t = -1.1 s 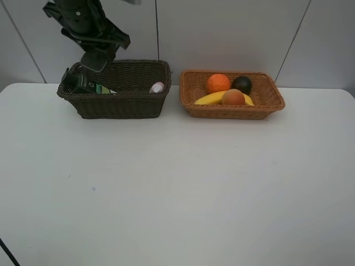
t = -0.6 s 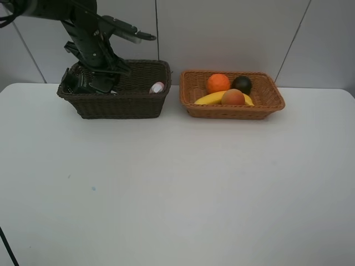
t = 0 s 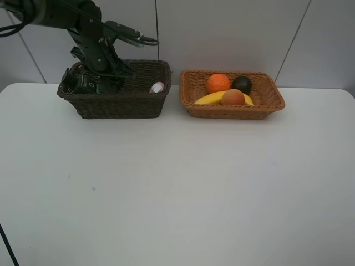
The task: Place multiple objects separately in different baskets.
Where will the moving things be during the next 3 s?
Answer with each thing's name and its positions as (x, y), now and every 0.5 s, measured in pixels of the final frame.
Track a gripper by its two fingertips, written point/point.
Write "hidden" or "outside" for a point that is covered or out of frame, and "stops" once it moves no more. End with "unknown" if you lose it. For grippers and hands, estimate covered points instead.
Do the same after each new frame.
dark gray whiteboard eraser: (109, 90) (114, 91) (120, 93) stops
black robot gripper: (100, 82)/(119, 89) (96, 79)/(125, 89) (91, 64)/(122, 75) outside outside outside outside

